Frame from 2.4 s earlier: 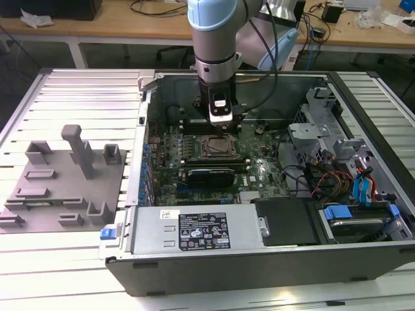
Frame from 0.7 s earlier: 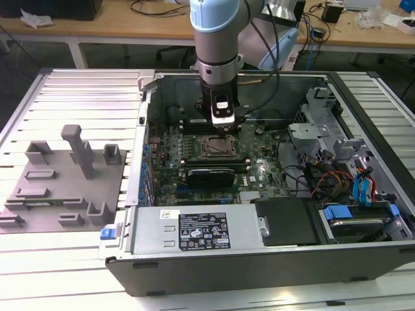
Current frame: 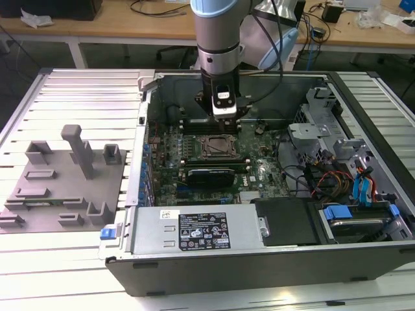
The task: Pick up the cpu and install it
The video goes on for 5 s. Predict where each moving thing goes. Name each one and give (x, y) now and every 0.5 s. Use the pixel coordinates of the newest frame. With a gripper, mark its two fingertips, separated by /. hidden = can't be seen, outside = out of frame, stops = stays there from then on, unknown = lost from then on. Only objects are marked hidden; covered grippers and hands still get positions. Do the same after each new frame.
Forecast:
gripper: (224, 130)/(224, 130) (225, 136)/(225, 135) (226, 142)/(226, 142) (224, 143)/(224, 143) (219, 144)/(219, 144) (219, 144)/(219, 144) (220, 144)/(219, 144) (220, 144)/(219, 144) (220, 143)/(219, 143) (220, 143)/(219, 143) (220, 139)/(220, 139)

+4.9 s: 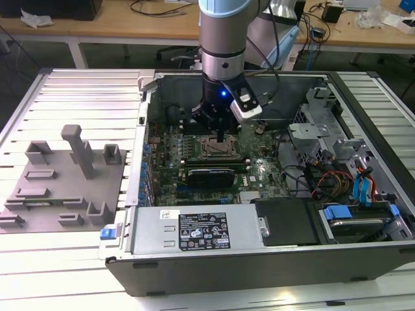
gripper: (220, 140)/(220, 140) (221, 137)/(220, 137) (221, 137)/(220, 137) (221, 137)/(220, 137) (221, 137)/(220, 137) (221, 139)/(221, 139) (222, 143)/(221, 143) (221, 145)/(221, 145) (221, 147)/(221, 147) (222, 150)/(222, 150) (219, 154)/(219, 154)

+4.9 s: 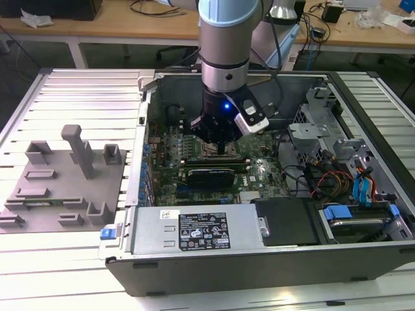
gripper: (220, 153)/(220, 153) (215, 155)/(215, 155) (214, 155)/(213, 155) (213, 155)/(213, 155) (213, 155)/(213, 155) (213, 155)/(213, 155) (213, 155)/(213, 155) (208, 156)/(208, 156) (207, 157)/(207, 157) (202, 157)/(202, 157) (202, 156)/(201, 156)

